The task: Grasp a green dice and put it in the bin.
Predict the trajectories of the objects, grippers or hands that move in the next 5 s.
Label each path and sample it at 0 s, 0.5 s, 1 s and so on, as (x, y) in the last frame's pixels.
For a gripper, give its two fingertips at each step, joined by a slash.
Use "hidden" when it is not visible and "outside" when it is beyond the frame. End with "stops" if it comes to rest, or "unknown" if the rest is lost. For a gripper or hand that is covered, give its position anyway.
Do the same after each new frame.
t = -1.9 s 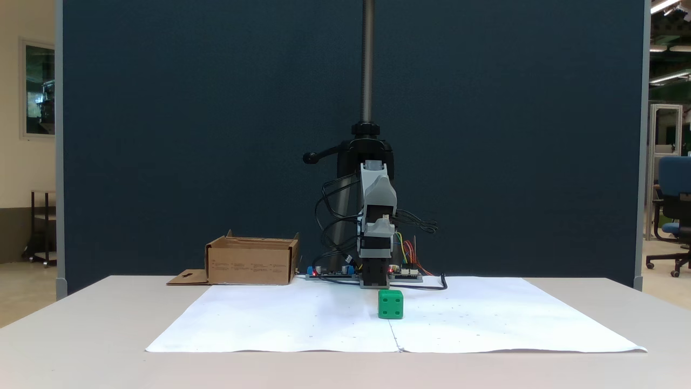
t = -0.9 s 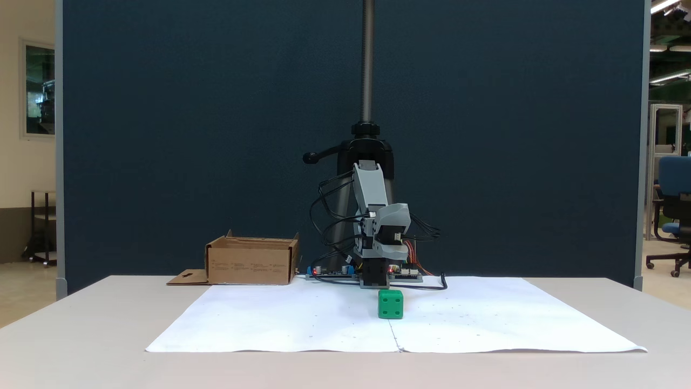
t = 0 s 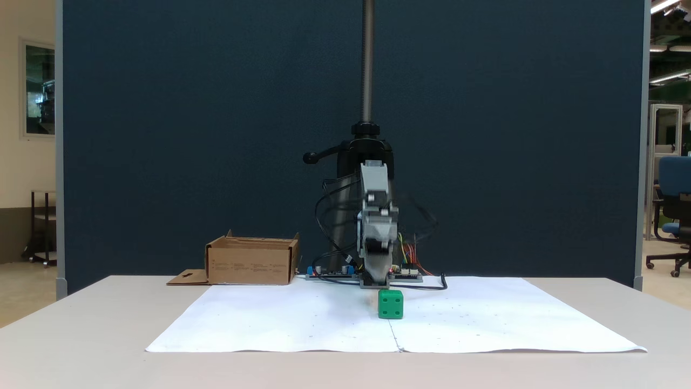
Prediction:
gripper: (386, 226)/(385, 258) (404, 212)/(400, 237) (399, 266)/(396, 267) (399, 273)/(401, 272) (398, 284)/(401, 280) (399, 299)/(401, 291) (398, 312)/(401, 302) (397, 320)/(400, 309) (391, 321)/(395, 310) (395, 324)/(399, 312) (395, 325)/(398, 314)

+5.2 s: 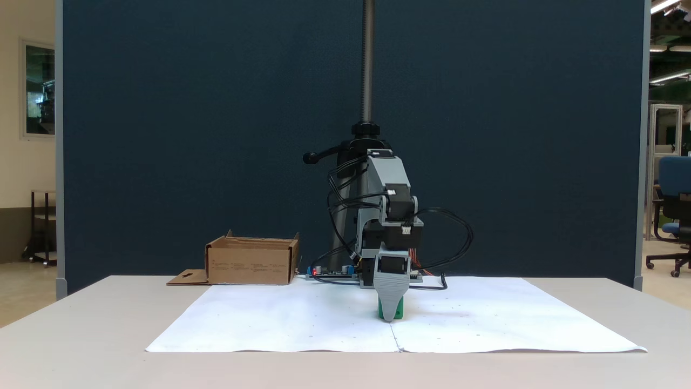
green dice: (391, 304) (391, 304) (391, 304) (389, 306) (365, 290) (302, 248) (258, 225) (257, 238) (255, 251) hidden hidden
gripper: (394, 328)/(398, 316) (395, 328)/(398, 317) (390, 332)/(393, 321) (389, 329)/(391, 323) (365, 318)/(371, 315) (261, 238)/(276, 247) (211, 204)/(224, 216) (212, 211)/(223, 221) (234, 245)/(246, 251) (236, 255)/(249, 259) (219, 240)/(241, 251)

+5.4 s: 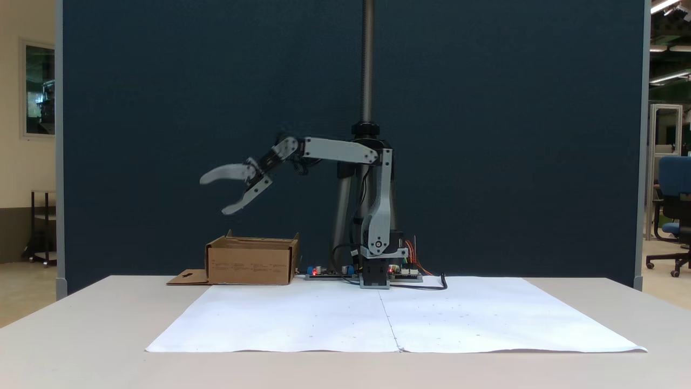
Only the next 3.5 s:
gripper: (196, 168)/(212, 192) (277, 136)/(291, 173) (383, 174)/(387, 207) (390, 210)/(392, 242) (392, 217)/(391, 252) (407, 189)/(405, 224) (395, 175)/(394, 209) (375, 178)/(372, 212)

